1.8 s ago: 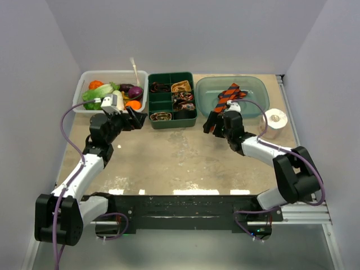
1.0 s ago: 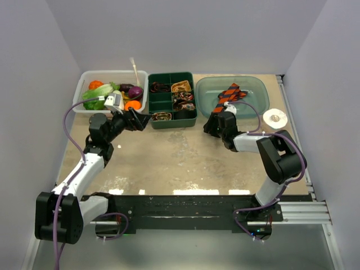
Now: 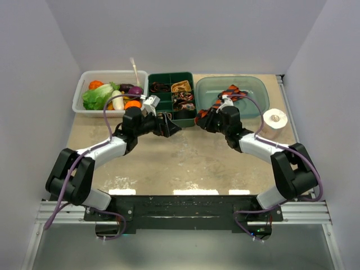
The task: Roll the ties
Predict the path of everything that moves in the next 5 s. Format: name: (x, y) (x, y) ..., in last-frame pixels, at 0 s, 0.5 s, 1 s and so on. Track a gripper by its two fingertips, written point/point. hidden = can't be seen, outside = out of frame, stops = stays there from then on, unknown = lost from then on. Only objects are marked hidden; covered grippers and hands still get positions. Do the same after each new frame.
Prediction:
orange and navy striped tie: (222, 101) (221, 102) (216, 104) (213, 107) (212, 107) (206, 110) (200, 112) (186, 134) (173, 160) (166, 174) (167, 174)
robot's left gripper: (170, 124)/(180, 128) (169, 126)/(180, 129) (169, 133)/(181, 136) (179, 138)/(189, 140) (185, 136)/(186, 136) (183, 135)/(183, 135) (167, 130)/(167, 130) (137, 132)/(137, 132) (137, 147)/(137, 147) (141, 150)/(141, 150) (146, 146)/(146, 146)
robot's right gripper: (197, 122)/(200, 123) (179, 140)/(187, 141) (182, 135)/(198, 135) (197, 123)/(213, 125) (199, 124)/(215, 126) (200, 123)/(217, 125) (202, 126)/(217, 130) (198, 124)/(210, 130) (195, 132)/(204, 141) (182, 134)/(184, 134) (190, 154)/(190, 154)

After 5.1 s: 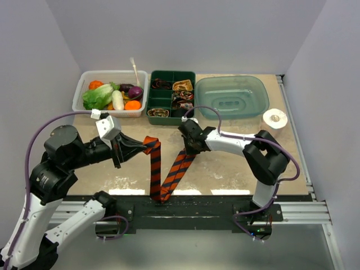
orange and navy striped tie: (167, 174) (186, 163) (188, 160) (185, 160) (200, 152) (203, 152) (205, 152) (206, 152) (206, 151) stops
robot's left gripper: (148, 145)/(148, 145) (154, 141)/(154, 141) (156, 137)/(156, 137) (152, 135)/(152, 135) (147, 133)/(147, 133) (136, 139)/(136, 139) (135, 142)/(135, 142) (137, 142)/(137, 142) (138, 143)/(138, 143) (139, 147)/(139, 147) (123, 138)/(141, 145)
robot's right gripper: (190, 153)/(190, 153) (223, 144)/(223, 144) (240, 143)/(240, 143) (206, 151)/(206, 151) (223, 147)/(223, 147) (230, 149)/(230, 149) (228, 145)/(228, 145) (195, 150)/(195, 150) (207, 148)/(207, 148) (216, 148)/(216, 148) (184, 145)/(192, 140)

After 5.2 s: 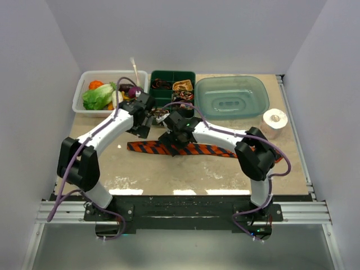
orange and navy striped tie: (208, 150) (208, 150) (208, 150) (207, 150) (202, 154) stops
robot's left gripper: (120, 130)/(139, 136) (123, 121)/(143, 124) (120, 122)/(139, 125) (126, 122)/(145, 126) (126, 119)/(145, 123) (128, 111)/(148, 115) (144, 119)/(159, 124) (151, 124)/(164, 129) stops
robot's right gripper: (173, 152)/(185, 141) (166, 153)/(177, 139) (161, 152)/(170, 138) (159, 150)/(165, 140) (153, 160)/(156, 153) (169, 148)/(179, 140) (239, 128)/(250, 131) (251, 147)/(257, 150) (254, 150)/(254, 150) (258, 146)/(258, 146) (257, 151)/(257, 151)

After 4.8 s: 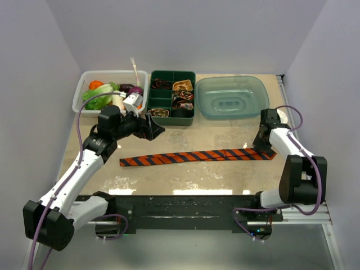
orange and navy striped tie: (201, 156) (201, 156) (201, 156) (201, 156) (201, 155) (210, 151) (211, 150) (211, 150) (211, 153) (218, 156) (219, 157)
robot's left gripper: (152, 124)/(164, 129) (153, 124)/(166, 129) (153, 123)/(166, 128) (148, 126)/(163, 127) (140, 135)/(156, 133) (140, 141)/(154, 138) (141, 144)/(141, 144) (141, 144)/(141, 144) (139, 137)/(141, 137) (128, 147)/(138, 143) (131, 152)/(140, 149)
robot's right gripper: (259, 150)/(259, 150) (252, 152)/(258, 155) (239, 140)/(254, 145) (178, 153)/(179, 152) (169, 155)/(170, 154) (184, 145)/(185, 145) (184, 145)/(185, 145) (182, 147)/(183, 146) (182, 150)/(183, 150) (191, 155)/(193, 153) (170, 157)/(172, 156)

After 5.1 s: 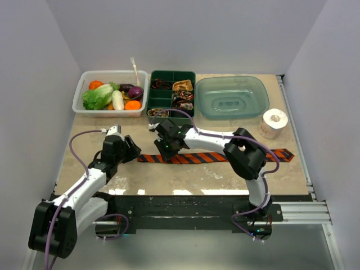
robot's left gripper: (131, 153)/(140, 149) (135, 159)/(142, 155) (130, 155)/(139, 151) (129, 157)/(138, 153) (131, 156)/(138, 153) (132, 155)/(139, 152) (130, 154)/(138, 150) (131, 154)/(138, 151) (133, 152)/(140, 149) (139, 154)/(144, 151) (139, 155)/(145, 152)
robot's right gripper: (164, 160)/(166, 159) (154, 158)/(156, 157) (153, 156)/(154, 155) (143, 158)/(144, 157) (143, 157)/(145, 156) (148, 159)/(156, 152) (153, 159)/(164, 146) (157, 160)/(164, 150) (157, 159)/(162, 152) stops

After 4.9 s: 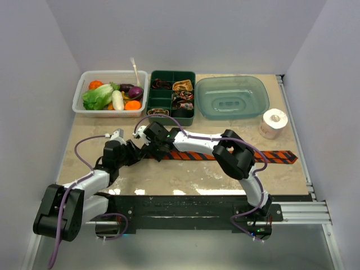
orange and navy striped tie: (223, 156) (223, 156) (223, 156) (219, 156) stops
robot's left gripper: (139, 155)/(145, 152) (141, 154)/(144, 153) (140, 154)/(141, 153) (137, 149)/(138, 149) (136, 150)/(136, 149) (136, 147)/(136, 147) (138, 146)/(138, 146) (139, 145)/(139, 145) (143, 146)/(144, 146) (140, 146)/(141, 146) (139, 145)/(139, 145)
robot's right gripper: (156, 158)/(160, 151) (155, 158)/(159, 152) (155, 160)/(160, 151) (150, 156)/(156, 149) (148, 149)/(148, 149) (145, 150)/(145, 150) (143, 150)/(143, 150) (143, 149)/(143, 149) (144, 150)/(144, 150) (149, 149)/(149, 149) (152, 149)/(152, 149)

